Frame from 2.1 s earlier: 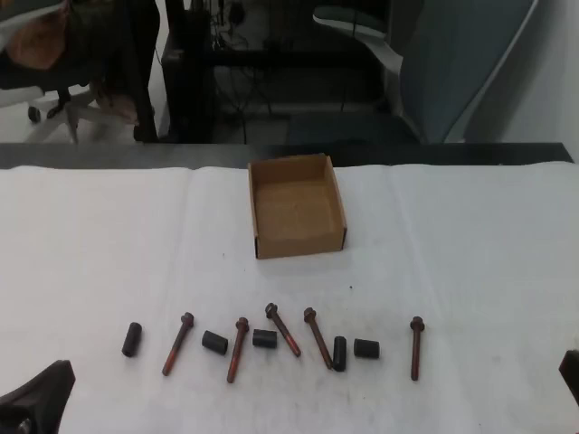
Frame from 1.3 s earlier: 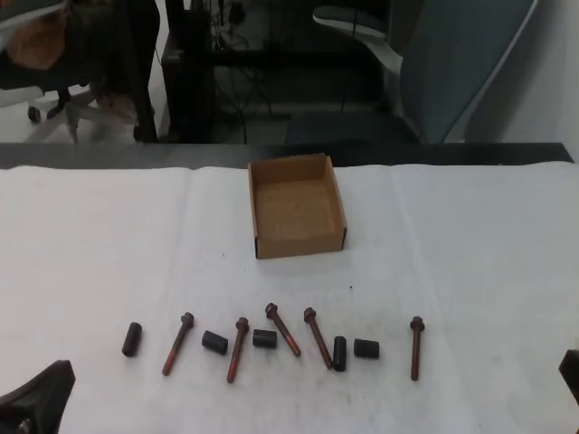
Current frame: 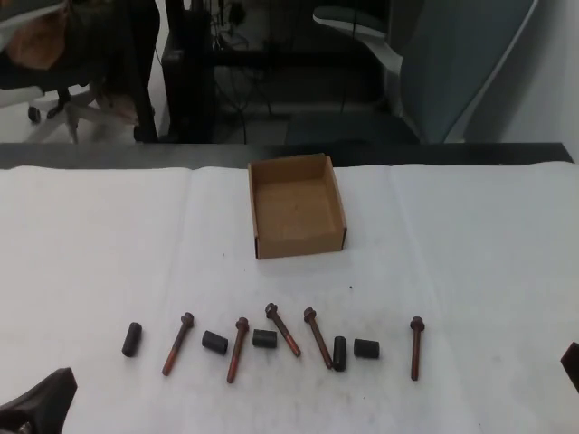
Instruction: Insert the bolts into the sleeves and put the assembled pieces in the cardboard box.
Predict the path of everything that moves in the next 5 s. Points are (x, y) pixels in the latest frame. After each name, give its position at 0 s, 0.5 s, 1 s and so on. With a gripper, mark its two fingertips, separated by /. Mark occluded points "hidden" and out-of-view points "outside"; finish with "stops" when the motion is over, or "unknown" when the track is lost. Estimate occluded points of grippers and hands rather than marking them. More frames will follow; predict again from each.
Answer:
rusty bolt: (416, 348) (416, 348) (416, 348) (416, 348) (416, 348) (416, 348) (416, 348) (416, 348) (418, 348) (426, 344) (427, 276)
left gripper: (64, 370)/(74, 381) (64, 370)/(74, 381) (64, 370)/(74, 381) (64, 351)/(74, 363) (64, 333)/(75, 345) (63, 315)/(75, 327) (44, 271)/(62, 282) (75, 290)/(108, 305) (115, 339)/(148, 350) (122, 330)/(139, 336) (128, 250)/(146, 258)
right gripper: (562, 361)/(574, 344) (562, 362)/(574, 346) (562, 362)/(574, 346) (555, 356)/(567, 339) (548, 350)/(561, 332) (541, 344)/(555, 325) (484, 280)/(490, 258) (429, 295)/(443, 280) (412, 331)/(435, 327) (421, 335)/(435, 331) (420, 258)/(434, 251)

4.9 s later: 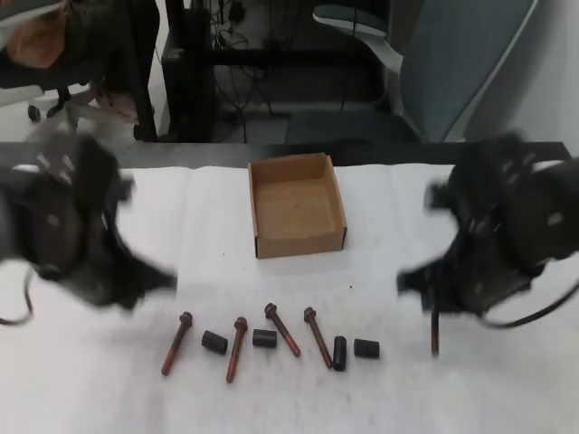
black sleeve: hidden hidden (292, 240) (302, 208) (292, 183) (281, 176) (282, 160) (273, 153) hidden (254, 146) (264, 162)
rusty bolt: (435, 322) (388, 139) (329, 132) (300, 114) (297, 104) (296, 80) (290, 75) (281, 82) (269, 125) (257, 156) (263, 174)
left gripper: (112, 291)/(130, 298) (194, 149)/(213, 159) (279, 223)/(302, 239) (291, 190)/(312, 209) (282, 165)/(307, 182) (271, 159)/(295, 175) (270, 143)/(295, 157) (261, 137)/(288, 148) (259, 137)/(287, 149) (245, 133)/(273, 143) (250, 138)/(277, 147)
right gripper: (429, 306)/(443, 301) (379, 111)/(394, 94) (312, 90)/(335, 68) (280, 76)/(305, 50) (276, 62)/(304, 37) (278, 33)/(307, 9) (275, 25)/(305, 6) (268, 41)/(299, 23) (236, 100)/(280, 67) outside outside

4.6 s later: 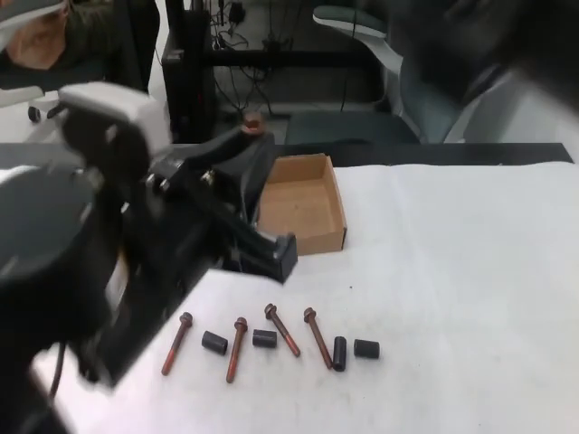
black sleeve: (254, 146) (267, 166) (279, 185) (292, 201) (296, 206) (296, 206) (296, 206) (296, 206) hidden hidden hidden
rusty bolt: (254, 161) (265, 177) (275, 193) (287, 206) (290, 210) (290, 210) (290, 210) (290, 210) hidden hidden hidden
black sleeve: (366, 348) (366, 348) (366, 348) (366, 348) hidden (366, 348) hidden hidden hidden hidden (358, 289)
rusty bolt: (178, 344) (178, 344) (178, 344) (178, 344) (178, 344) (178, 344) (178, 344) (178, 344) (236, 295) (294, 246) (352, 197)
left gripper: (242, 132)/(270, 141) (252, 139)/(279, 149) (262, 146)/(288, 156) (261, 145)/(289, 158) (234, 159)/(266, 169) (208, 219)/(238, 227) (192, 273)/(214, 279) (177, 326)/(190, 331) (232, 267)/(248, 275) (287, 208)/(306, 218) (342, 149)/(364, 162)
right gripper: outside outside outside (360, 349)/(375, 314) (358, 364)/(361, 334) (367, 356)/(368, 337) (374, 347)/(375, 329) (380, 338)/(383, 321) (370, 327)/(375, 307) (359, 316)/(367, 293) (349, 306)/(359, 278)

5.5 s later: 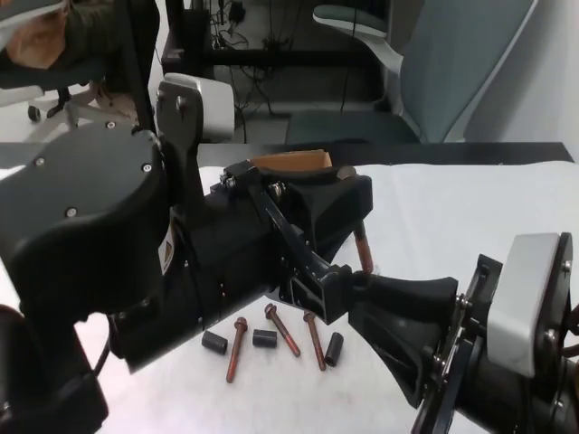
black sleeve: (360, 288) (361, 300) (359, 297) hidden hidden hidden hidden (322, 208) hidden hidden (318, 210)
rusty bolt: (357, 220) (353, 237) (354, 257) (347, 233) (332, 184) (311, 176) (311, 204) (322, 208) hidden hidden (318, 209)
black sleeve: (214, 342) (214, 342) (214, 342) (214, 342) (214, 342) (214, 342) (214, 342) hidden hidden hidden (206, 281)
rusty bolt: (315, 339) (315, 339) (315, 339) (315, 339) (315, 339) (315, 339) (315, 339) (316, 338) (321, 333) (326, 328) (283, 158)
black sleeve: (334, 349) (334, 349) (334, 349) (334, 349) (334, 349) (334, 349) (334, 349) (337, 348) (352, 342) (367, 336) (367, 336)
left gripper: (344, 173)/(365, 185) (341, 186)/(363, 200) (344, 206)/(366, 223) (294, 248)/(312, 272) (205, 305)/(216, 339) (190, 331)/(190, 381) (210, 333)/(204, 357) (219, 321)/(216, 338) (199, 250)/(204, 264) (179, 178)/(193, 191) (198, 270)/(217, 282)
right gripper: (351, 306)/(362, 278) (352, 318)/(364, 290) (350, 315)/(364, 286) (340, 264)/(353, 240) (325, 187)/(336, 170) (301, 168)/(313, 157) (302, 197)/(320, 189) (311, 214)/(338, 200) (313, 263)/(333, 253) (314, 311)/(328, 306) (276, 127)/(291, 113)

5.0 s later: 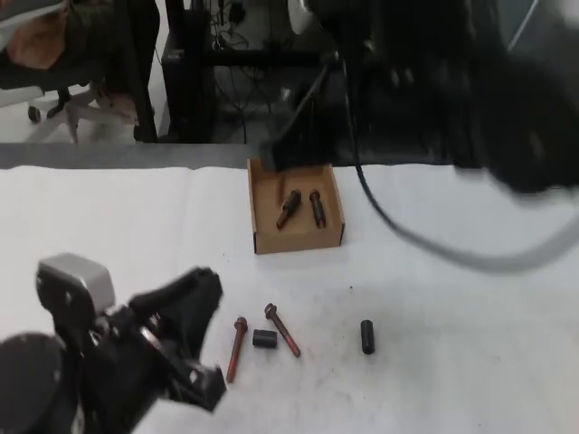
black sleeve: (206, 281) (230, 297) (228, 303) (229, 304) (229, 306) hidden (230, 240) (276, 191) (296, 183) (297, 201) (299, 215)
rusty bolt: (283, 158) (237, 231) (231, 250) (231, 250) (231, 272) (223, 285) (230, 251) (276, 197) (296, 179) (299, 186) (300, 192)
left gripper: (198, 270)/(217, 282) (222, 283)/(242, 303) (220, 289)/(240, 307) (219, 289)/(240, 307) (219, 289)/(239, 308) (212, 270)/(232, 287) (221, 225)/(240, 239) (269, 180)/(284, 191) (271, 182)/(291, 191) (242, 213)/(272, 222) (219, 261)/(256, 273)
right gripper: (276, 127)/(291, 113) (225, 189)/(246, 172) (215, 212)/(235, 193) (214, 211)/(234, 190) (212, 242)/(231, 217) (222, 265)/(254, 229) (267, 271)/(313, 234) (337, 320)/(367, 307) (371, 332)/(393, 328) (382, 320)/(400, 313) (394, 313)/(409, 303)

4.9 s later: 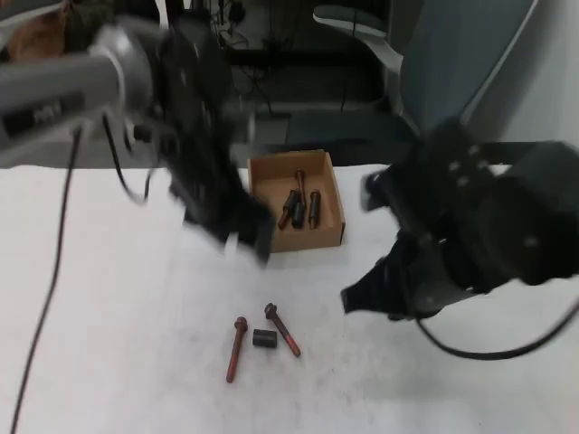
black sleeve: hidden hidden hidden hidden (319, 363) (284, 362) (282, 354) (282, 350) (278, 339) (298, 288) (349, 197)
rusty bolt: (237, 350) (237, 350) (236, 347) (251, 301) (246, 251) (252, 278) (267, 293) (268, 293) (270, 297) (296, 278) (349, 206)
black sleeve: (264, 338) hidden (264, 338) (280, 345) (280, 345) (280, 345) (280, 345) (280, 345) (280, 345) hidden (280, 345)
left gripper: (220, 239)/(257, 247) (215, 353)/(252, 377) (232, 333)/(245, 337) (244, 275)/(259, 284) (233, 209)/(252, 225) (236, 233)/(258, 252) (253, 241)/(272, 263) (253, 242)/(273, 263) (255, 252)/(275, 272) (260, 285)/(286, 319) (264, 325)/(303, 395)
right gripper: (391, 310)/(405, 301) (409, 324)/(422, 313) (404, 305)/(415, 288) (361, 338)/(373, 318) (310, 378)/(323, 351) (275, 378)/(289, 350) (274, 371)/(290, 342) (273, 366)/(289, 338) (269, 354)/(285, 326) (289, 299)/(305, 274) (341, 200)/(356, 183)

